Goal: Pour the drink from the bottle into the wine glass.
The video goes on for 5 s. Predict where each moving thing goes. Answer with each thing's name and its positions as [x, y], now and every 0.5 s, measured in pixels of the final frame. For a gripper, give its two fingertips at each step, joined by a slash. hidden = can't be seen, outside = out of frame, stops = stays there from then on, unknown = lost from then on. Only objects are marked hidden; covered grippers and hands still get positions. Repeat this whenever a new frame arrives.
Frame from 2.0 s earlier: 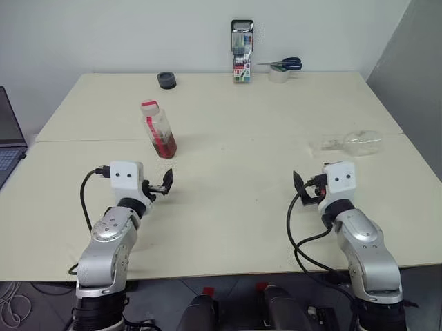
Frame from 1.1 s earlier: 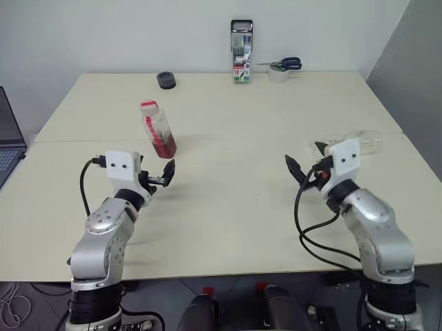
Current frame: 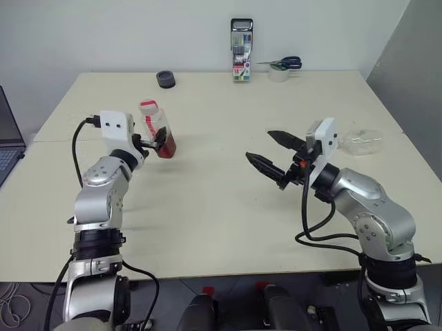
clear plastic bottle with red stripe: [160, 131] [160, 131] [160, 131] [158, 130] [194, 140] [240, 153] [250, 153] stops
white bottle cap with red stripe: [150, 107] [150, 107] [150, 107] [151, 106] [191, 115] [240, 126] [251, 127] stops
left gripper: [130, 124]/[165, 127] [135, 120]/[169, 122] [137, 119]/[170, 121] [142, 117]/[166, 118] [187, 124]/[205, 131] [244, 132]/[253, 147] [251, 134]/[262, 150] stops
right gripper: [245, 153]/[267, 132] [242, 144]/[266, 123] [247, 139]/[271, 120] [249, 139]/[274, 120] [245, 134]/[270, 114] [241, 128]/[267, 107] [229, 129]/[256, 110] [242, 119]/[251, 112] [237, 124]/[251, 113] [227, 131]/[251, 114] [236, 126]/[248, 114]

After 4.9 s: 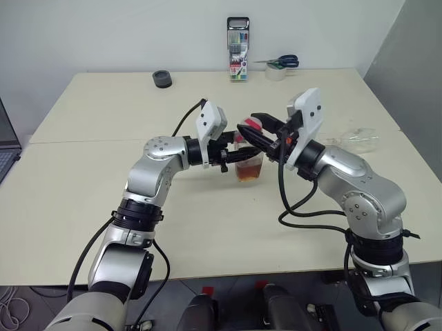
clear plastic bottle with red stripe: [249, 152] [249, 161] [246, 164] [249, 161] [250, 161] [251, 160] stops
left gripper: [252, 134]/[262, 150] [256, 139]/[262, 159] [254, 143]/[260, 162] [256, 141]/[262, 159] [258, 141]/[264, 159] [259, 140]/[265, 158] stops
right gripper: [237, 125]/[251, 114] [233, 132]/[237, 114] [246, 142]/[261, 116] [233, 134]/[256, 108] [231, 129]/[245, 113] [230, 129]/[248, 108] [230, 129]/[252, 103] [231, 130]/[249, 108] [233, 132]/[244, 115] [245, 140]/[249, 112] [241, 142]/[257, 110]

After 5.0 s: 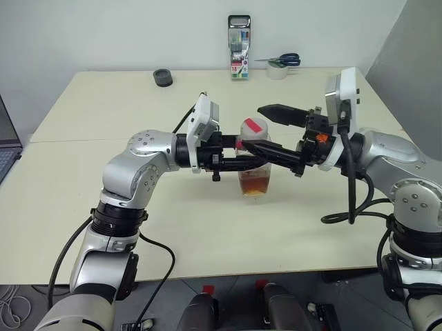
clear plastic bottle with red stripe: [254, 160] [254, 159] [255, 158] [255, 158] [254, 159] [255, 154] [256, 154] [254, 158] [253, 158] [253, 157] [208, 130]
white bottle cap with red stripe: [254, 129] [254, 128] [254, 127] [255, 127] [255, 128] [256, 123] [272, 126] [305, 133] [316, 182] stops
left gripper: [262, 141]/[268, 161] [262, 140]/[269, 160] [262, 140]/[269, 159] [262, 139]/[269, 159] [262, 140]/[269, 160] [262, 137]/[269, 157] [264, 138]/[270, 157] [261, 141]/[268, 160] [261, 142]/[267, 161] [261, 140]/[267, 159] [204, 115]/[221, 125]
right gripper: [241, 142]/[257, 110] [247, 139]/[264, 109] [253, 137]/[271, 109] [242, 137]/[259, 108] [236, 131]/[248, 110] [238, 124]/[247, 108] [255, 127]/[265, 111] [291, 131]/[304, 121] [306, 176]/[322, 172] [299, 175]/[328, 169] [266, 159]/[286, 136]

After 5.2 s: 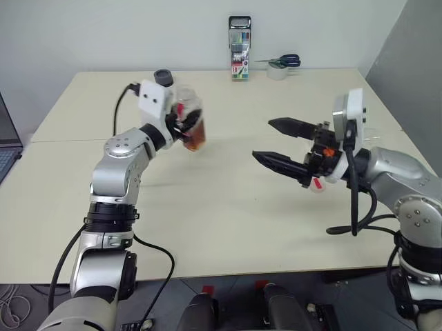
clear plastic bottle with red stripe: [189, 119] [135, 137] [137, 137] [137, 137] [137, 137] [134, 138] [131, 139] [129, 139] [128, 140] [126, 142] [124, 143]
clear wine glass: [347, 141] [347, 141] [347, 141] [347, 141] [347, 141] [345, 141] [343, 141] [341, 141] [340, 140] [324, 138] [308, 136]
left gripper: [180, 105]/[201, 110] [118, 123]/[140, 123] [113, 127]/[145, 127] [116, 153]/[151, 154] [176, 160]/[201, 174] [222, 156]/[236, 182] [235, 162]/[245, 191] [233, 161]/[243, 189] [233, 161]/[243, 190] [225, 161]/[237, 190] [217, 162]/[230, 189]
right gripper: [252, 152]/[268, 122] [232, 152]/[246, 121] [229, 153]/[244, 121] [244, 163]/[262, 139] [288, 159]/[310, 157] [314, 143]/[331, 154] [323, 129]/[333, 145] [327, 126]/[334, 145] [323, 135]/[329, 143] [309, 141]/[317, 145] [295, 146]/[304, 147]

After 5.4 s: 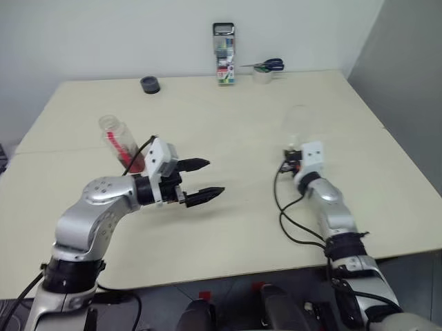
clear plastic bottle with red stripe: [122, 145] [128, 142] [130, 141] [131, 141] [134, 140] [137, 139] [137, 139] [137, 139] [139, 139] [156, 117] [180, 89]
clear wine glass: [296, 134] [227, 135] [219, 137] [222, 136] [228, 137] stops
left gripper: [211, 162]/[225, 188] [154, 179]/[181, 193] [150, 177]/[179, 190] [151, 174]/[178, 188] [125, 162]/[156, 171] [96, 146]/[132, 149] [114, 140]/[146, 147] [121, 135]/[153, 138] [125, 138]/[150, 140] [147, 113]/[168, 121] [178, 79]/[194, 96]
right gripper: [285, 151]/[294, 149] [223, 150]/[230, 147] [216, 152]/[224, 148] [229, 168]/[248, 154] [240, 174]/[256, 152] [244, 179]/[255, 146] [244, 173]/[258, 143] [247, 170]/[262, 141] [251, 165]/[266, 138] [252, 156]/[271, 129] [253, 145]/[275, 120]

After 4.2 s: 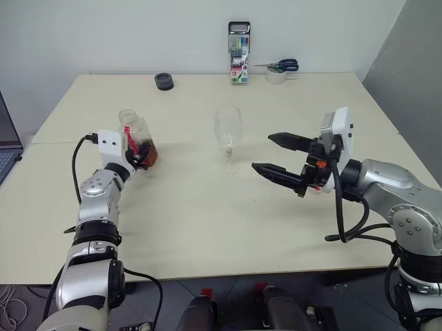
clear plastic bottle with red stripe: [139, 139] [167, 102] [183, 91] [190, 95] [191, 91] [190, 87] [189, 81] [189, 76] [189, 74] [192, 75] [171, 76]
left gripper: [126, 139]/[149, 141] [161, 95]/[181, 108] [183, 80]/[194, 98] [195, 83]/[195, 103] [195, 79]/[194, 100] [194, 75]/[192, 97] [192, 70]/[189, 92] [192, 65]/[188, 88] [192, 63]/[188, 86] [195, 63]/[192, 85] [168, 70]/[178, 84]
right gripper: [251, 164]/[267, 137] [253, 150]/[273, 125] [252, 145]/[274, 121] [250, 146]/[273, 121] [250, 145]/[273, 121] [250, 145]/[273, 120] [250, 145]/[273, 120] [249, 146]/[272, 121] [249, 146]/[272, 121] [249, 146]/[272, 121] [249, 158]/[269, 130]

